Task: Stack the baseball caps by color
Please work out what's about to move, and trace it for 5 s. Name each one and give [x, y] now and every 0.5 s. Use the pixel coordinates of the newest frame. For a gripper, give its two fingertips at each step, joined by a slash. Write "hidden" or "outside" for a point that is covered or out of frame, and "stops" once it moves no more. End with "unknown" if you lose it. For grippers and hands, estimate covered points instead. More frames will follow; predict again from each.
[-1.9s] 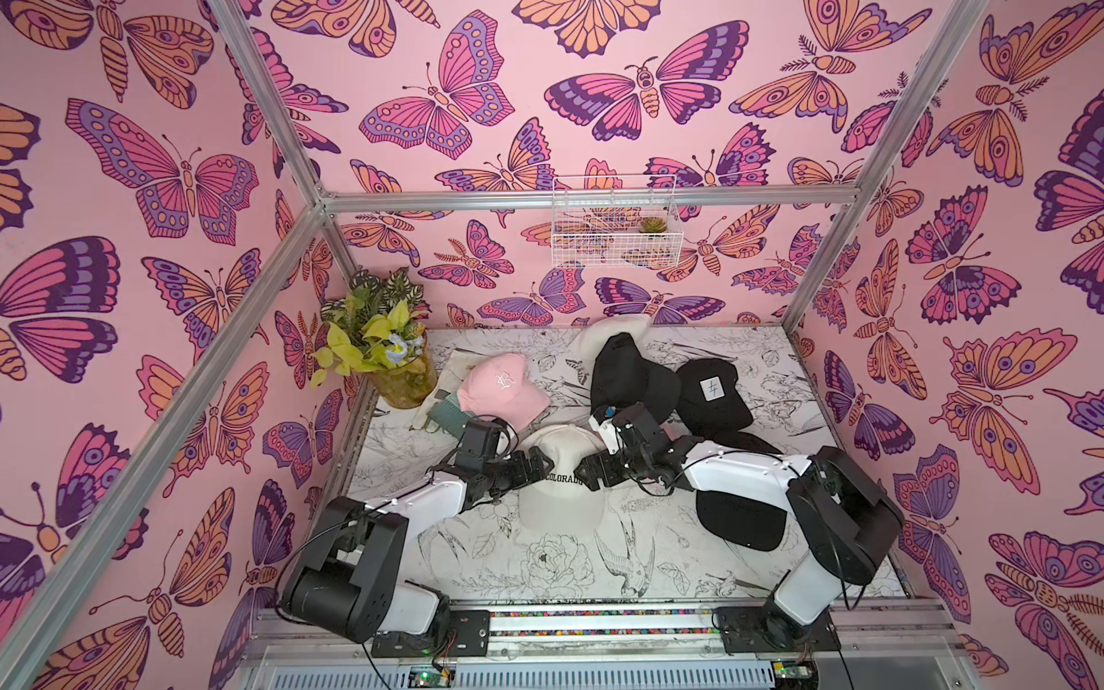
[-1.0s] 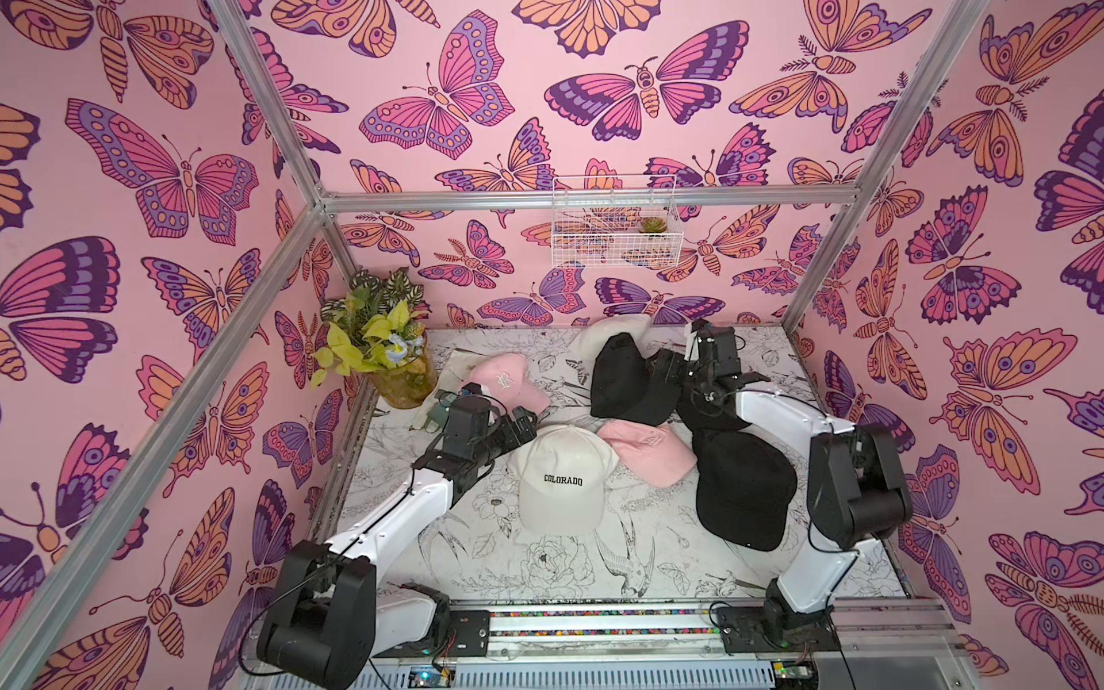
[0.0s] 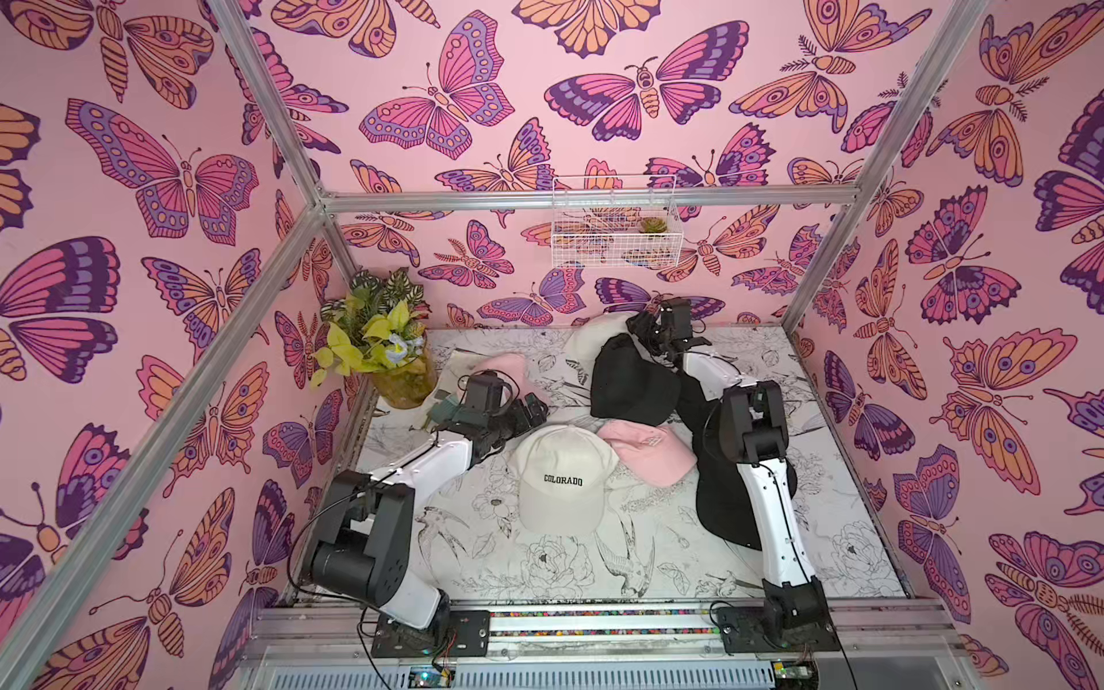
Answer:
white Colorado cap: [604, 342] [602, 340] [589, 335] [562, 328] [543, 326] [557, 331] [599, 347] [641, 363] [635, 377] [627, 391] [618, 404]
robot's left gripper: [514, 425]/[546, 407] [523, 420]/[555, 405] [537, 387]/[568, 377] [512, 380]/[545, 371] [475, 385]/[511, 373] [484, 391]/[515, 376] [541, 398]/[568, 389] [598, 402]/[624, 398] [624, 387]/[625, 387] [585, 387]/[586, 387] [582, 413]/[582, 414]
robot's right gripper: [627, 320]/[642, 334] [629, 318]/[630, 319] [616, 308]/[617, 309] [574, 307]/[575, 307] [525, 305]/[526, 304] [564, 297]/[565, 296] [651, 331]/[653, 332] [683, 345]/[683, 347] [694, 350]/[694, 353] [690, 356]/[725, 365] [664, 397]/[693, 375]

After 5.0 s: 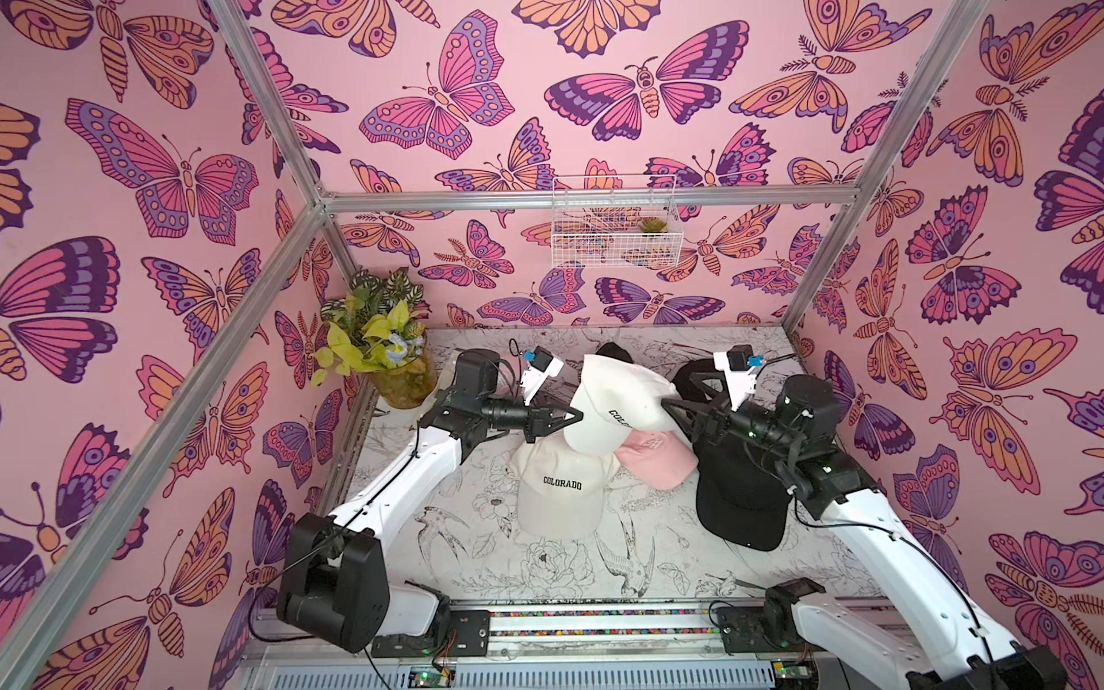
white Colorado cap: [618, 405] [616, 414] [617, 414] [614, 405] [608, 404] [605, 408] [604, 411] [603, 413] [610, 436] [619, 468] [619, 479]
robot's left gripper: [581, 414]/[582, 416] [579, 427]/[580, 428] [579, 424]/[579, 425] [579, 412]/[579, 413] [577, 406]/[578, 407] [575, 409]/[576, 409] [575, 407]/[576, 408] [574, 404]/[576, 405] [552, 390]/[571, 424] [597, 427]/[604, 472] [594, 413]/[597, 458]
robot's right gripper: [664, 400]/[692, 376] [657, 426]/[675, 391] [648, 437]/[654, 402] [639, 454]/[643, 415] [633, 465]/[633, 426] [624, 447]/[624, 438] [624, 442]/[625, 439] [624, 438]/[625, 435] [624, 457]/[624, 453] [630, 488]/[629, 484] [630, 493]/[629, 489]

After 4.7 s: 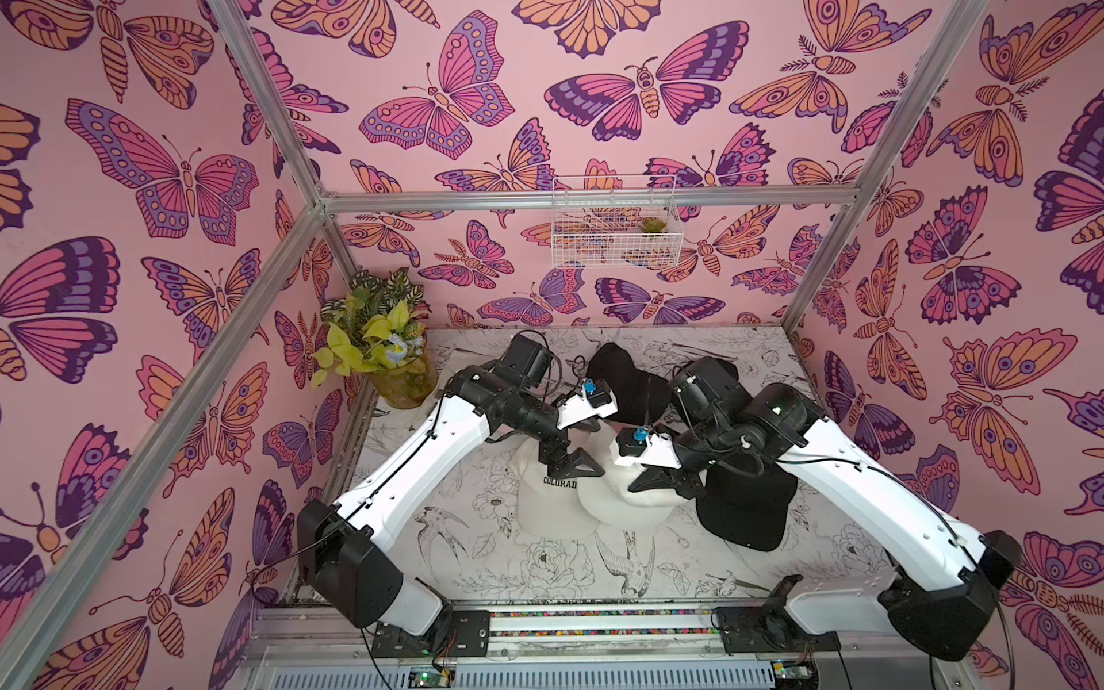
white Colorado cap: [621, 480] [618, 478] [614, 478] [599, 473] [588, 473] [586, 467] [585, 462] [579, 484] [568, 494] stops
robot's left gripper: [599, 431]/[603, 474] [599, 414]/[600, 458] [604, 432]/[601, 469] [595, 456]/[595, 458] [581, 440]/[581, 441] [575, 434]/[574, 435] [571, 415]/[572, 416] [552, 429]/[553, 429] [546, 452]/[546, 452] [539, 445]/[542, 445] [505, 436]/[542, 434]
robot's right gripper: [630, 489]/[629, 486] [630, 493]/[629, 490] [628, 493]/[627, 489] [622, 487]/[621, 483] [639, 487]/[633, 466] [643, 473]/[640, 464] [631, 453]/[631, 451] [615, 456]/[615, 455] [597, 476]/[602, 473] [586, 466]/[601, 456] [586, 459]/[604, 446]

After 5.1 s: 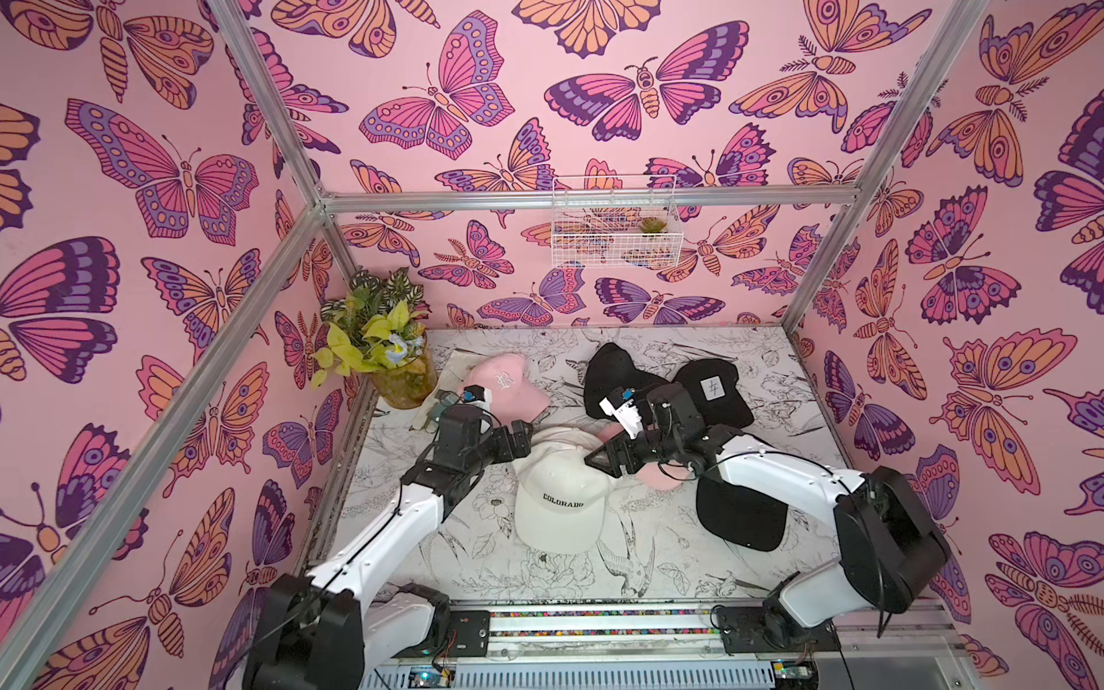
white Colorado cap: [562, 481] [562, 481] [562, 481] [564, 470] [566, 459] [568, 448] [566, 440] stops
white Colorado cap: [564, 497] [564, 497] [564, 495] [566, 482] [567, 470] [569, 457] [567, 449] stops
pink cap: [647, 454] [647, 454] [647, 454] [649, 451] [650, 449] [652, 447] [649, 440] [646, 437] stops
robot's left gripper: [493, 434]/[531, 427] [496, 526]/[526, 502] [528, 542]/[537, 528] [535, 520]/[536, 519] [532, 500]/[533, 499] [530, 490]/[531, 489] [506, 490]/[528, 476] [503, 473]/[529, 460] [504, 460]/[531, 451] [508, 452]/[532, 445] [515, 452]/[537, 446]
robot's right gripper: [586, 461]/[604, 447] [574, 462]/[589, 450] [572, 467]/[582, 458] [579, 452]/[580, 452] [579, 435]/[581, 435] [584, 426]/[589, 426] [571, 396]/[591, 387] [613, 442]/[646, 431] [605, 482]/[632, 475] [593, 471]/[618, 467] [585, 450]/[607, 448]

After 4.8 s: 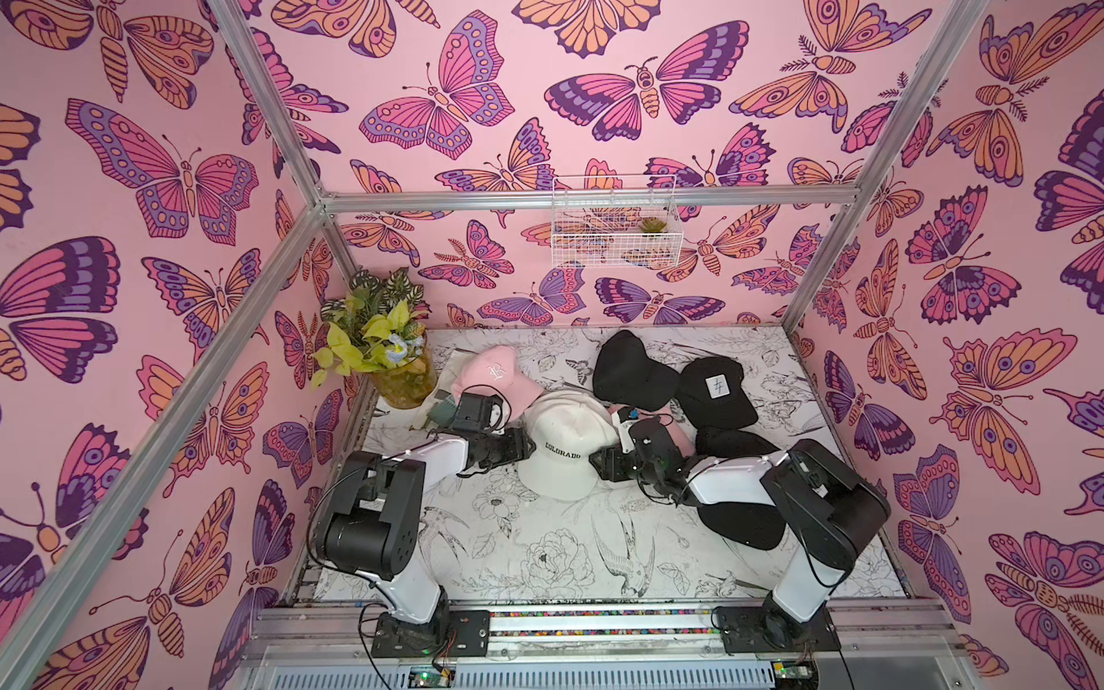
white Colorado cap: [566, 440] [564, 428] [566, 424] [566, 424] [566, 424] [566, 424] [566, 424] [565, 423] [562, 418] stops
white Colorado cap: [566, 448] [564, 436] [566, 433] [566, 433] [566, 433] [566, 433] [566, 433] [565, 432] [562, 427] stops
pink cap: [495, 385] [493, 378] [492, 376] [492, 376] [492, 374] [493, 371] [481, 364] [466, 391] [454, 428] [450, 450] [448, 452]
pink cap: [650, 435] [649, 424] [647, 419] stops
robot's left gripper: [513, 453]/[535, 447] [520, 448]/[538, 441] [498, 432]/[529, 419] [491, 394]/[525, 380] [502, 430]/[519, 401] [506, 409]/[510, 391] [502, 375]/[502, 374] [476, 408]/[477, 406] [459, 465]/[470, 454] [439, 468]/[474, 441] [497, 447]/[529, 428]
robot's right gripper: [590, 458]/[612, 455] [584, 446]/[605, 446] [592, 437]/[616, 438] [592, 443]/[618, 444] [593, 442]/[619, 443] [591, 442]/[617, 442] [586, 449]/[610, 448] [581, 450]/[605, 450] [571, 436]/[595, 438] [577, 432]/[602, 435] [603, 420]/[628, 427]

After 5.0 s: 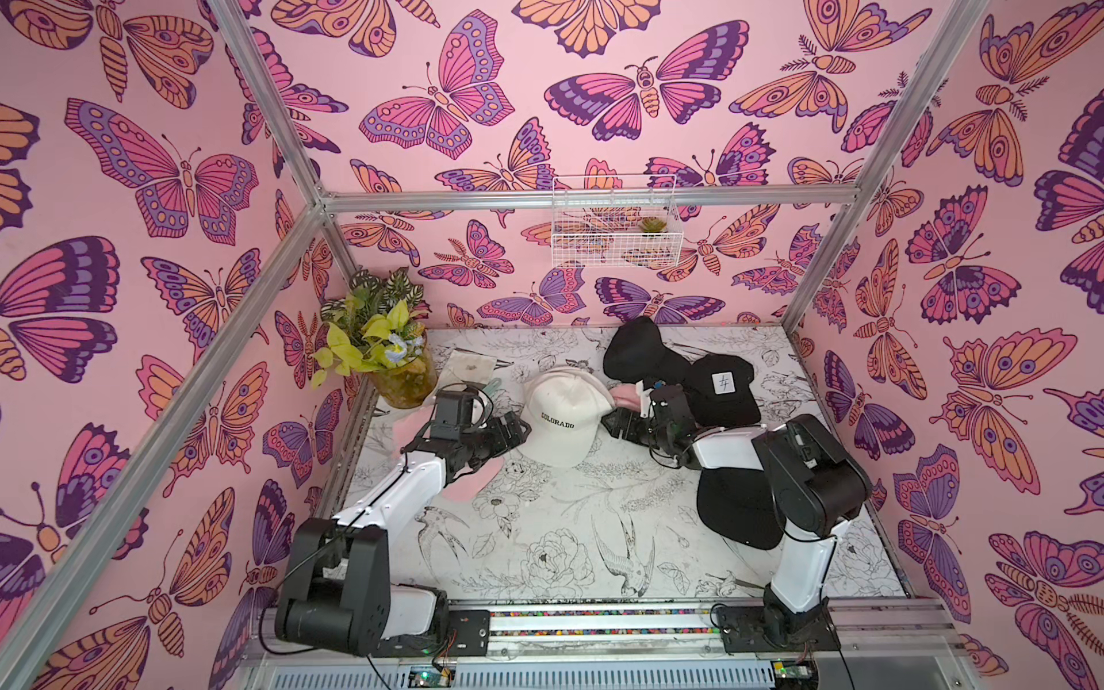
white Colorado cap: [564, 412] [564, 411] [559, 400] [554, 388] [547, 370] [542, 362] [539, 357] stops
white Colorado cap: [564, 421] [564, 419] [559, 408] [554, 394] [547, 376] [542, 367] [539, 361] stops
robot's left gripper: [497, 447]/[529, 428] [497, 437]/[528, 422] [508, 428]/[531, 419] [516, 412]/[531, 405] [511, 391]/[526, 383] [501, 386]/[521, 376] [501, 383]/[521, 374] [501, 379]/[522, 368] [488, 381]/[520, 366] [513, 417]/[545, 402] [517, 427]/[549, 411]
robot's right gripper: [603, 420]/[628, 427] [618, 414]/[640, 423] [584, 426]/[605, 430] [566, 399]/[586, 404] [556, 381]/[575, 388] [546, 375]/[566, 383] [543, 365]/[563, 373] [543, 364]/[564, 372] [570, 381]/[597, 385] [663, 374]/[694, 375] [654, 391]/[680, 396]

